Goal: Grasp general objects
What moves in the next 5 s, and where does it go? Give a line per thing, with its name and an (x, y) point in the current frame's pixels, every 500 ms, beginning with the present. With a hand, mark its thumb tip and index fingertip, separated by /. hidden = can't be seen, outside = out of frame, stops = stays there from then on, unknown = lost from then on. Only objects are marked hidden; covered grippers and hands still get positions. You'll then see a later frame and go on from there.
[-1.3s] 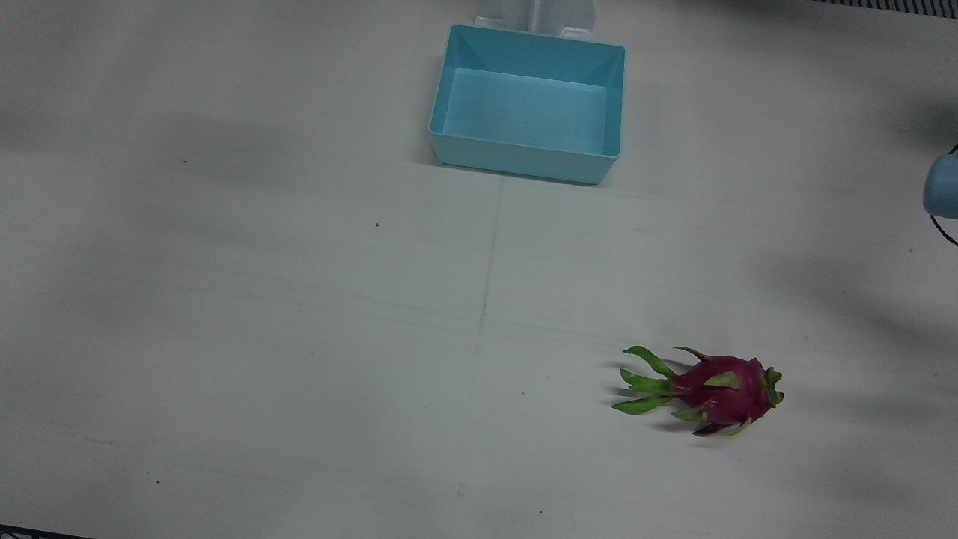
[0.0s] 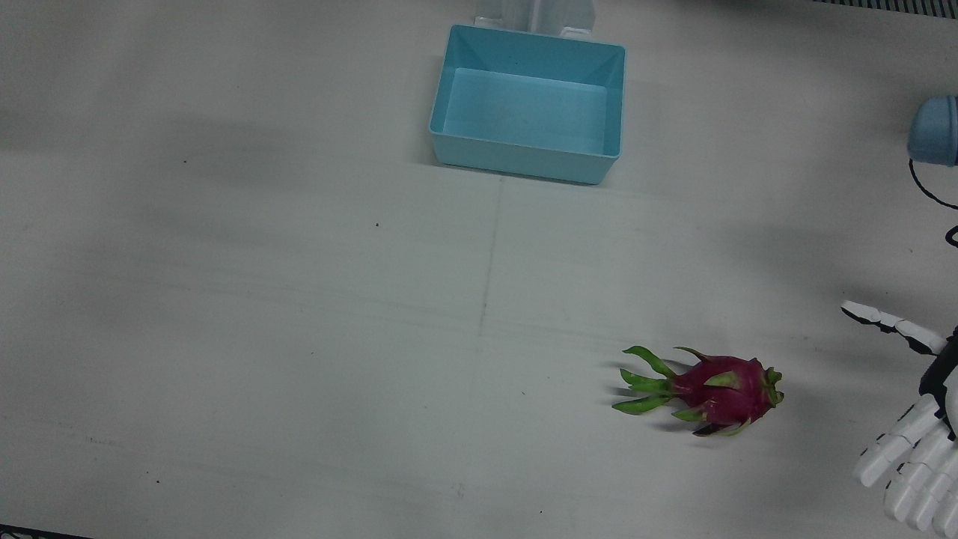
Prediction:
pink dragon fruit with green leaves: (713, 391) (713, 391) (713, 391) (713, 391) (713, 391) (713, 391) (713, 391) (711, 387) (707, 379) (695, 362) (648, 304)
white five-fingered robot hand: (843, 305)/(861, 479) (795, 312)/(780, 446) (760, 319)/(730, 433) (735, 328)/(703, 436) (724, 337)/(692, 439) (727, 345)/(694, 444) (730, 348)/(703, 443) (732, 345)/(712, 435) (737, 340)/(712, 425) (734, 326)/(702, 408) (694, 272)/(651, 350)

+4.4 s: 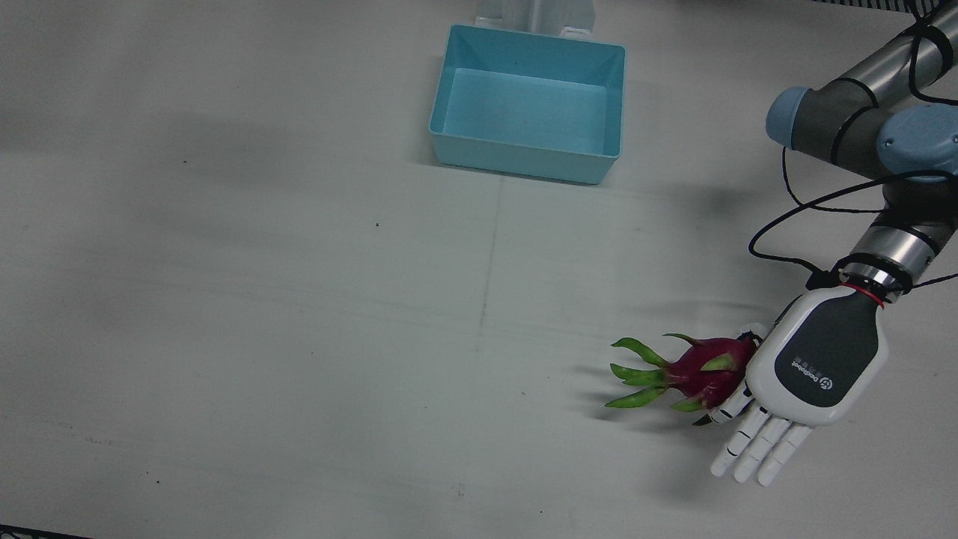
pink dragon fruit with green leaves: (704, 373) (657, 314) (617, 251) (582, 184) (547, 116) (537, 82) (530, 51) (528, 69) (527, 96) stops
white five-fingered robot hand: (741, 335)/(711, 418) (701, 281)/(660, 360) (662, 224)/(616, 297) (622, 164)/(577, 228) (582, 103)/(538, 160) (571, 70)/(527, 124) (564, 41)/(518, 92) (570, 22)/(499, 87) (579, 5)/(477, 88) (603, 61)/(505, 182) (631, 136)/(545, 299)

